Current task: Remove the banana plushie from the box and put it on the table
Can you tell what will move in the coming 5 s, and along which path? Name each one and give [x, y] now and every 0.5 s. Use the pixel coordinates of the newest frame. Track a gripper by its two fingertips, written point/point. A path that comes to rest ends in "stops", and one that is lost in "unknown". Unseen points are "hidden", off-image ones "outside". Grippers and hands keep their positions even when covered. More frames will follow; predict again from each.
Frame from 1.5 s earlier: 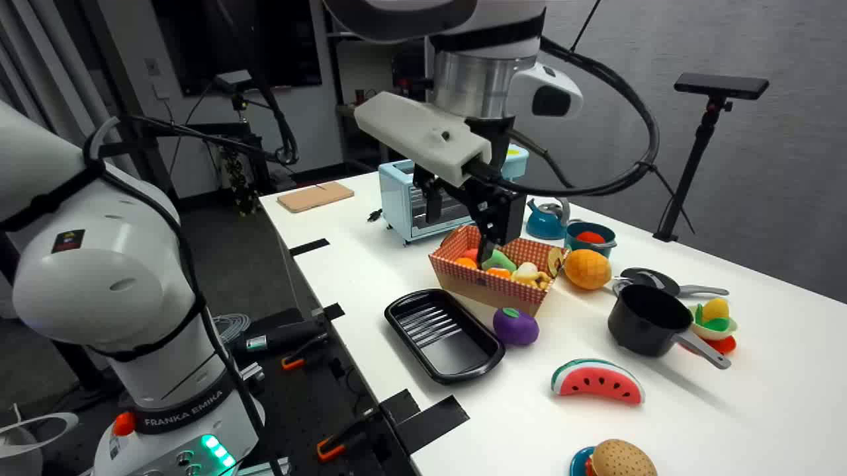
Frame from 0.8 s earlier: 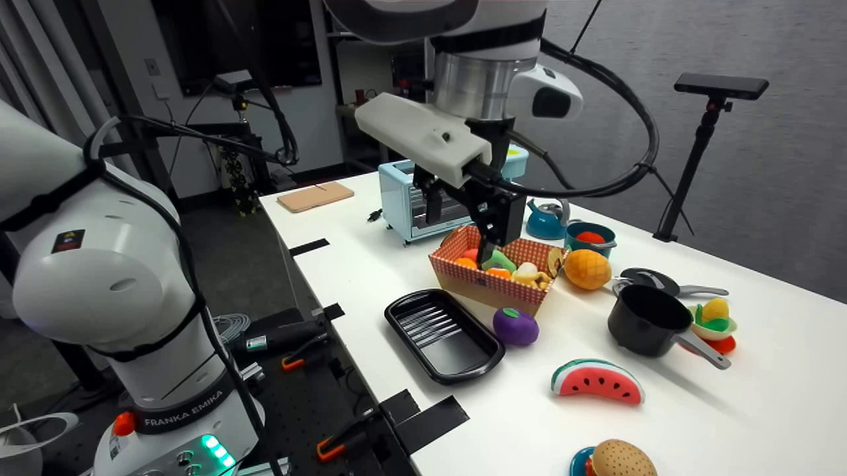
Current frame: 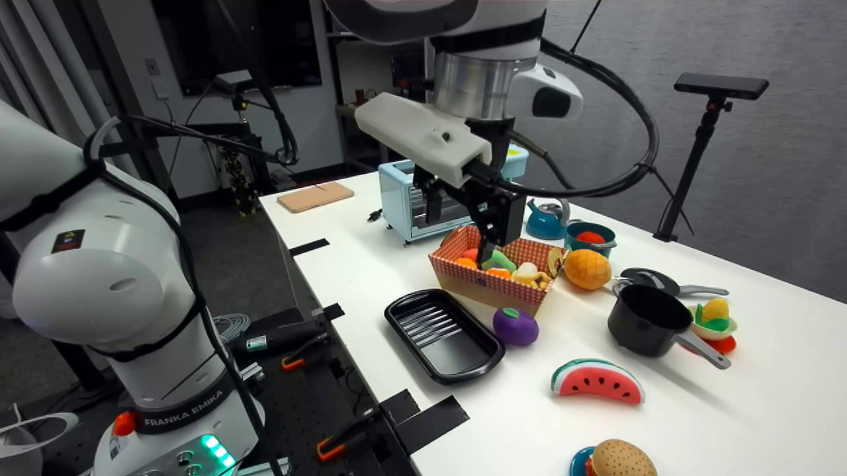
gripper: [483, 260]/[436, 226] [483, 260]/[436, 226] [482, 261]/[435, 227] [504, 238]/[455, 209] [565, 183]/[510, 164] [622, 164]/[563, 157] [631, 163]/[572, 158] [613, 184]/[559, 177] [576, 230]/[528, 222] [550, 247]/[506, 239] [537, 235]/[495, 229]

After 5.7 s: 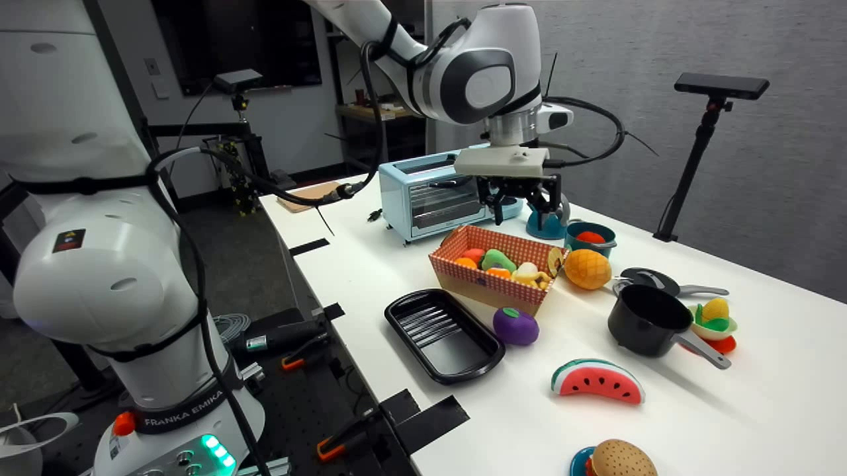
red checkered box: [495, 271] [495, 271] [495, 271] [495, 271] [496, 271] [499, 272] [502, 273] [504, 274] [505, 274] stops
red plush fruit: [474, 258] [474, 258] [474, 258] [474, 258] [475, 258] [478, 258] [481, 259] [483, 259] [484, 259] [491, 259] [492, 259]
small orange plush fruit: [464, 267] [464, 267] [464, 267] [464, 267] [466, 267] [469, 268] [472, 268] [474, 268] [475, 268] stops
orange plush vegetable: [498, 278] [498, 278] [498, 278] [498, 278] [499, 278] [502, 278] [505, 279] [507, 279] [508, 279] [514, 280] [515, 280]
gripper: [540, 228]/[501, 223] [528, 231]/[491, 228] [532, 232]/[498, 229] [538, 231]/[499, 228] [537, 240]/[499, 236] [546, 249]/[510, 244] [556, 256]/[521, 251] [547, 268]/[514, 263] [547, 273]/[514, 267] [555, 275]/[517, 267] [554, 275]/[518, 268]

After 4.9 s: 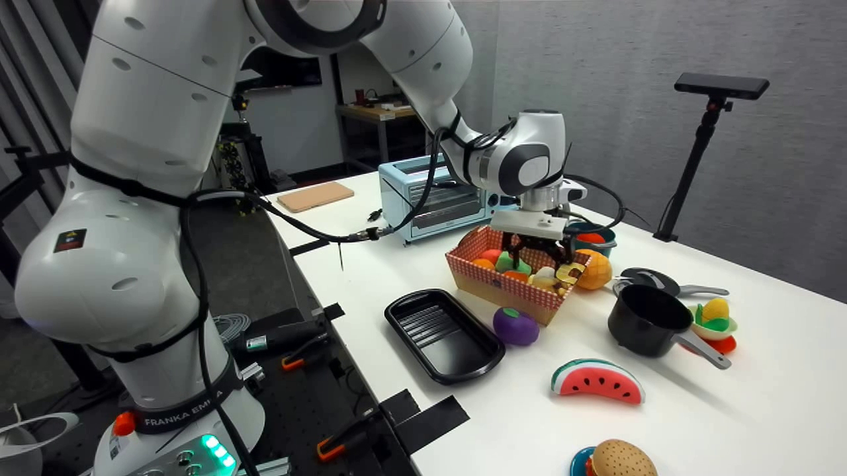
yellow banana plushie: [545, 282] [544, 282] [541, 273] [538, 263] [535, 254] [525, 241] [521, 246] [519, 256] [517, 273] [515, 292] [511, 307]
orange plush vegetable: [515, 280] [515, 279] [514, 276] [513, 274] [512, 271] [504, 266] [502, 264] [502, 264] [502, 264] [502, 264] hidden
gripper: [555, 275]/[517, 267] [544, 274]/[525, 270] [534, 272]/[534, 272] [536, 268]/[536, 268] [528, 243]/[528, 243] [519, 226]/[519, 226] [519, 223]/[518, 223] [518, 236]/[518, 236] [518, 250]/[518, 250] [517, 267]/[517, 267] [519, 281]/[519, 281]

